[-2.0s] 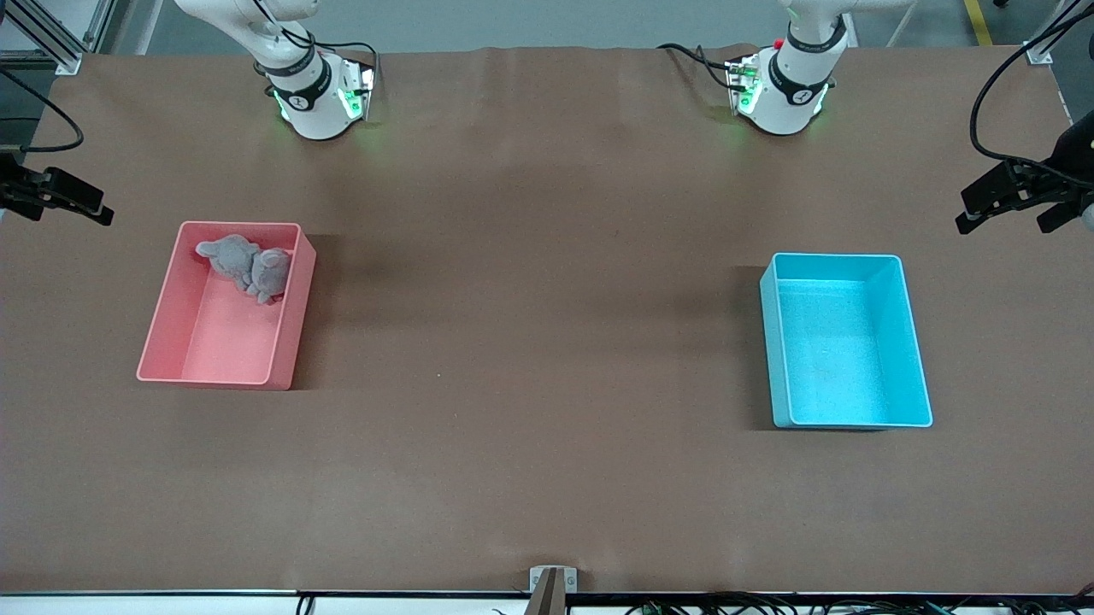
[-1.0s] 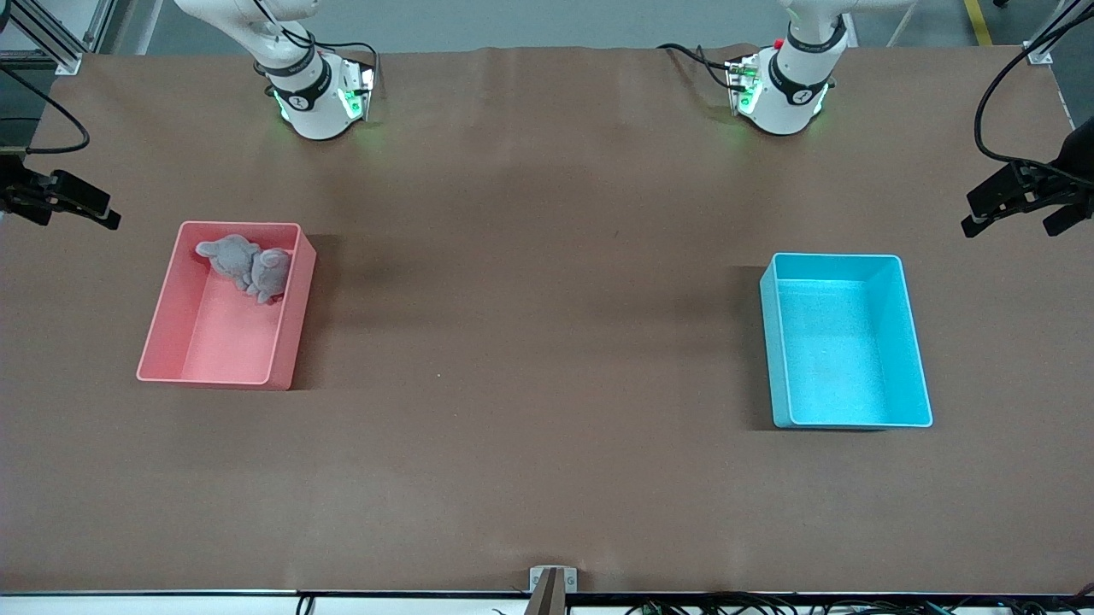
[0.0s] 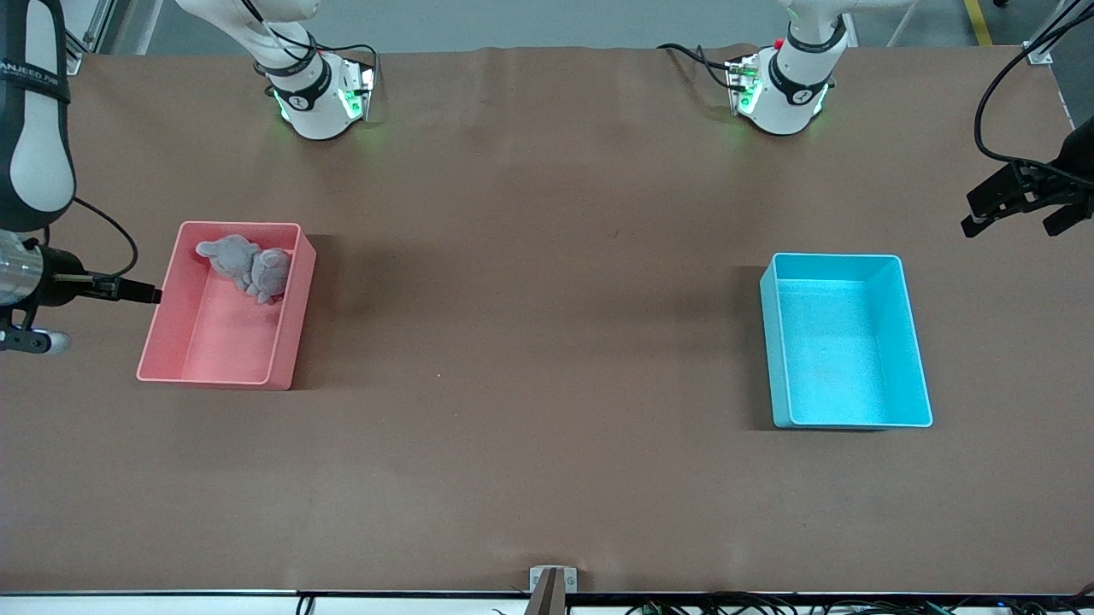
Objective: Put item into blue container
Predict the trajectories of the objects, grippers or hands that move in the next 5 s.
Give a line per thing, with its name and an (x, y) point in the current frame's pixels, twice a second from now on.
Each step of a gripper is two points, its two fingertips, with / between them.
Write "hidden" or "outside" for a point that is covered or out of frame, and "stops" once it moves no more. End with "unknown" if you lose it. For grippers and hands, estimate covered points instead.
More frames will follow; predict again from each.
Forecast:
light grey plush toy: (268, 275) (268, 275) (268, 275) (268, 274) (268, 272) (266, 270) (237, 267) (265, 278) (404, 296) (507, 302) (526, 314)
robot's right gripper: (104, 289)/(157, 297) (180, 285)/(223, 301) (219, 277)/(256, 294) (246, 270)/(281, 286) (256, 263)/(290, 280) (268, 264)/(284, 272) (232, 264)/(242, 269) (242, 276)/(252, 282) (395, 294)/(404, 303) (504, 298)/(511, 307) (520, 311)/(528, 320)

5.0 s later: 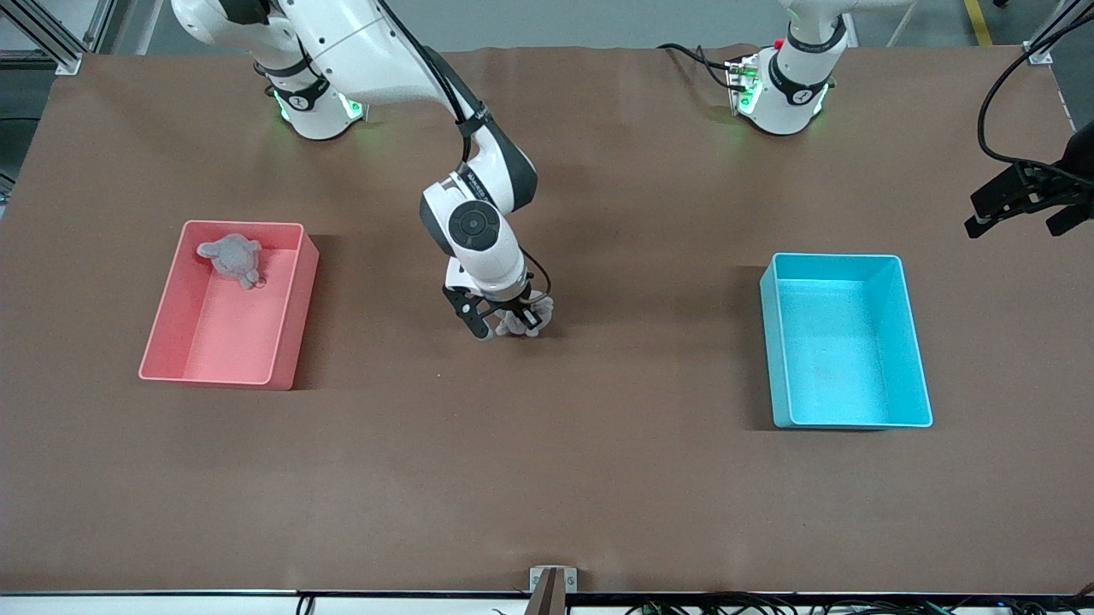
light grey plush toy: (527, 314) (510, 337) (502, 338) (499, 333) (499, 333) (499, 333) (499, 333) (499, 333) (499, 333) (497, 335) (516, 336)
robot's left gripper: (972, 232)/(1047, 230) (971, 233)/(1047, 230) (903, 239)/(974, 238) (728, 260)/(789, 254) (591, 299)/(643, 287) (531, 327)/(578, 319) (503, 334)/(546, 326) (489, 336)/(530, 327) (489, 331)/(528, 322) (491, 331)/(513, 325) (493, 340)/(503, 338)
robot's right gripper: (520, 311)/(528, 321) (491, 323)/(517, 354) (379, 328)/(419, 357) (250, 307)/(299, 320) (191, 299)/(240, 298) (208, 294)/(256, 285) (229, 283)/(273, 273) (216, 278)/(255, 264) (209, 269)/(247, 256) (210, 262)/(247, 249) (210, 256)/(247, 244)

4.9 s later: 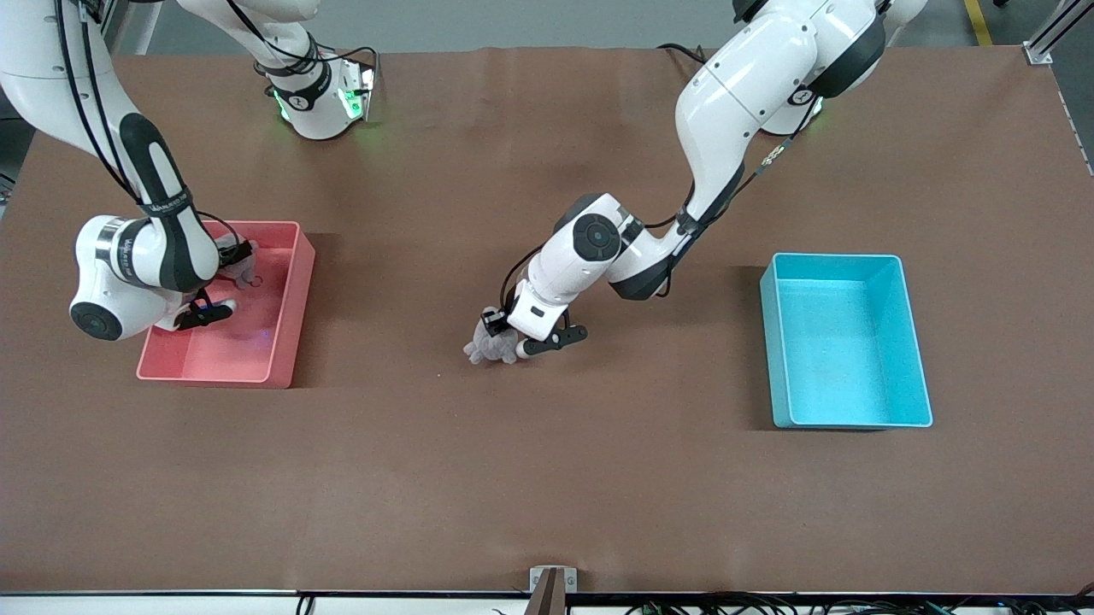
light grey plush toy: (492, 338) (575, 331) (708, 323) (822, 336) (849, 341) (837, 346) (839, 351) stops
grey plush toy: (229, 260) (229, 260) (225, 264) (191, 282) (237, 308) (369, 345) (491, 356) (533, 360) (557, 361) stops
robot's left gripper: (491, 335)/(501, 332) (557, 333)/(566, 330) (719, 312)/(730, 311) (831, 329)/(842, 328) (859, 335)/(869, 335) (842, 338)/(851, 338) (835, 340)/(866, 343) (835, 327)/(890, 333) (763, 311)/(819, 314) (675, 307)/(729, 306) (576, 327)/(628, 330)
robot's right gripper: (209, 256)/(246, 245) (218, 252)/(244, 245) (226, 252)/(234, 250) (188, 273)/(194, 272) (234, 293)/(240, 294) (376, 336)/(382, 341) (505, 352)/(509, 357) (549, 348)/(553, 354) (550, 338)/(571, 362) (438, 356)/(484, 374) (258, 353)/(314, 358)

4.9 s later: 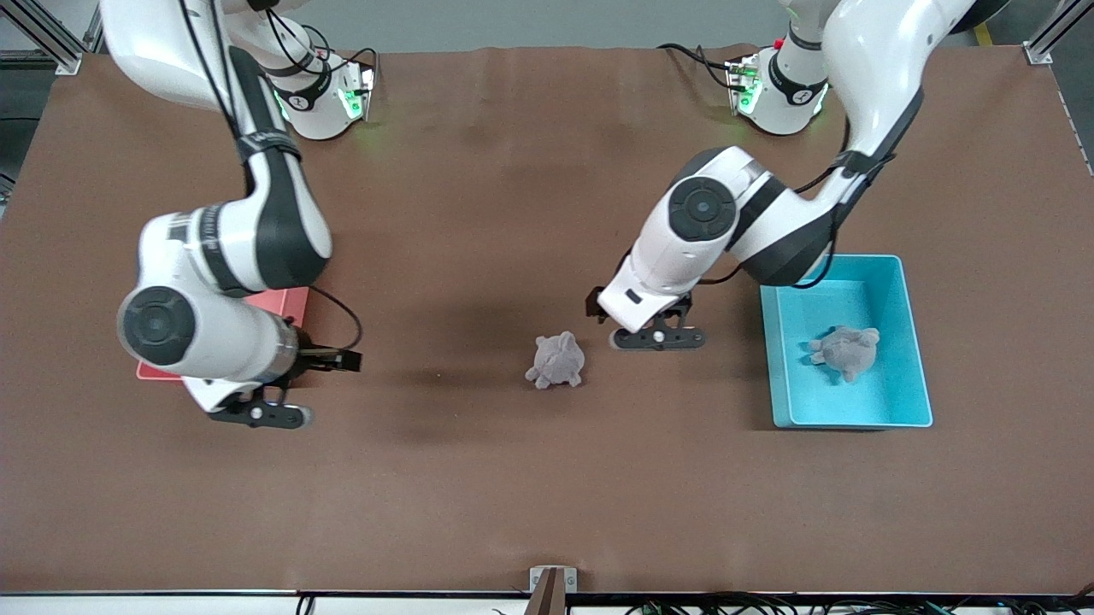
grey plush toy: (556, 360) (556, 360) (556, 360) (556, 360) (556, 361) (556, 364) (569, 373) (617, 352) (740, 326) (820, 322) (826, 323)
robot's left gripper: (599, 321)/(652, 320) (540, 334)/(590, 342) (532, 335)/(577, 347) (535, 349)/(579, 361) (537, 353)/(579, 365) (544, 359)/(572, 367) (557, 372)/(570, 375) (607, 348)/(619, 349) (734, 313)/(747, 315) (827, 305)/(840, 308) (844, 308)/(855, 312)
robot's right gripper: (296, 358)/(350, 364) (134, 334)/(196, 337) (65, 319)/(128, 325) (30, 313)/(94, 319) (42, 298)/(106, 303) (31, 276)/(94, 279) (50, 263)/(114, 263) (43, 245)/(110, 243) (33, 226)/(101, 225) (36, 218)/(105, 216) (36, 217)/(104, 215)

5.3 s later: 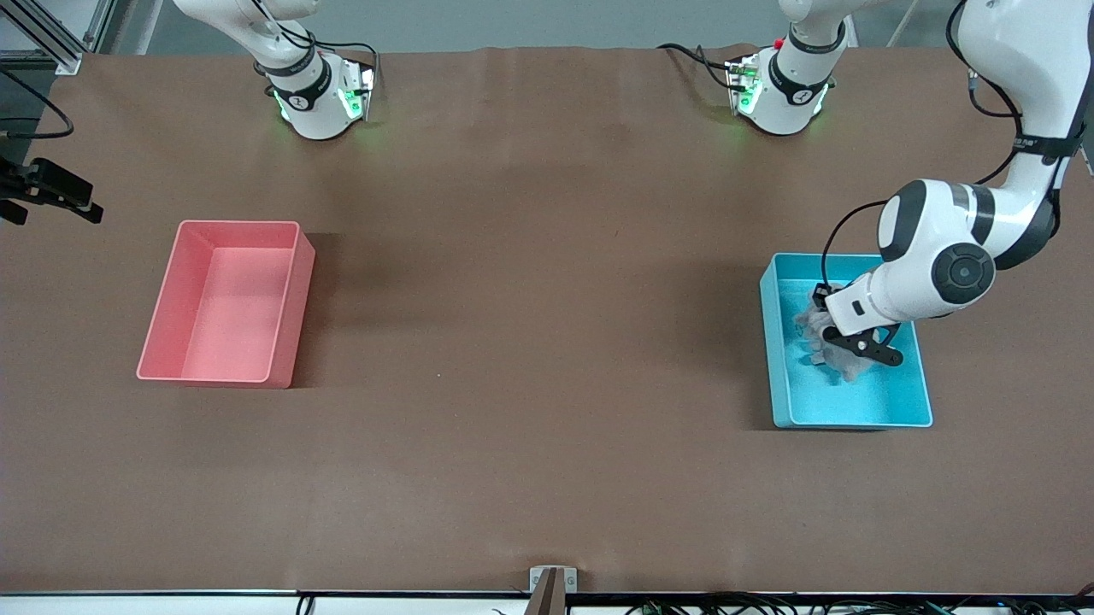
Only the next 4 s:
robot's left gripper: (825, 310)/(836, 314) (806, 314)/(822, 320) (819, 309)/(865, 325) (901, 278)/(960, 289) (988, 253)/(1063, 252) (994, 253)/(1068, 246) (980, 255)/(1054, 249) (986, 255)/(1060, 249) (997, 250)/(1073, 243)
robot's right gripper: (29, 219)/(98, 217) (32, 217)/(101, 215) (36, 215)/(104, 213) (42, 214)/(110, 213) (52, 214)/(119, 211) stops

